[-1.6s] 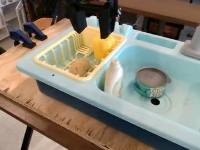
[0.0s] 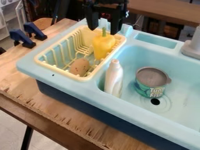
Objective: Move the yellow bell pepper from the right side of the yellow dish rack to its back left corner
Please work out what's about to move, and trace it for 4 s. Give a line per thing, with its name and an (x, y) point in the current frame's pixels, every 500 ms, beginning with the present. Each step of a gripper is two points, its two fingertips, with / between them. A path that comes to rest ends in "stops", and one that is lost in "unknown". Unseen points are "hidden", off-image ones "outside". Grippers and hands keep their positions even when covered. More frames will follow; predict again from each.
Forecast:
yellow bell pepper: (103, 46) (102, 46) (99, 41) (92, 29) (86, 26) (82, 32) (83, 36) (83, 39) (83, 38)
black robot gripper: (93, 30)/(113, 34) (94, 34)/(106, 36) (92, 31)/(98, 32) (85, 18)/(91, 20) (79, 14)/(85, 15) (78, 21)/(83, 22) (77, 25)/(87, 26) (73, 22)/(93, 24) (77, 14)/(99, 17)

